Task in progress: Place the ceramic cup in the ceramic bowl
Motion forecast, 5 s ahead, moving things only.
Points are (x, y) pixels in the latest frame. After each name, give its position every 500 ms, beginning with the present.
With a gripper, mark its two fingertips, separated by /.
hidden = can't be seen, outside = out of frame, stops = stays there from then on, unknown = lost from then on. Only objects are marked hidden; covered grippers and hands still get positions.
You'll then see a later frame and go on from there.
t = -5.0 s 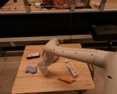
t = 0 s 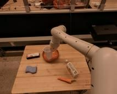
translucent white cup: (48, 52) (48, 52) (49, 52) (49, 52) (49, 51) (49, 51) (49, 51) (49, 50) (49, 50) stops
robot's right gripper: (52, 51)/(52, 51) (52, 51)/(52, 50) (52, 50)/(52, 50) (53, 50)/(52, 50) (53, 50)/(52, 49) (53, 49)/(52, 49) (55, 50)/(51, 49) (55, 49)/(51, 48) stops

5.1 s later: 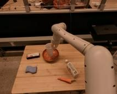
robot's right gripper: (55, 49)/(51, 48) (55, 48)/(52, 47) (55, 48)/(52, 47) (55, 48)/(52, 47) (55, 48)/(52, 47) (55, 48)/(52, 47) (55, 48)/(52, 47) (55, 47)/(52, 46) (55, 47)/(52, 46) (55, 48)/(51, 47) (54, 51)/(53, 51)

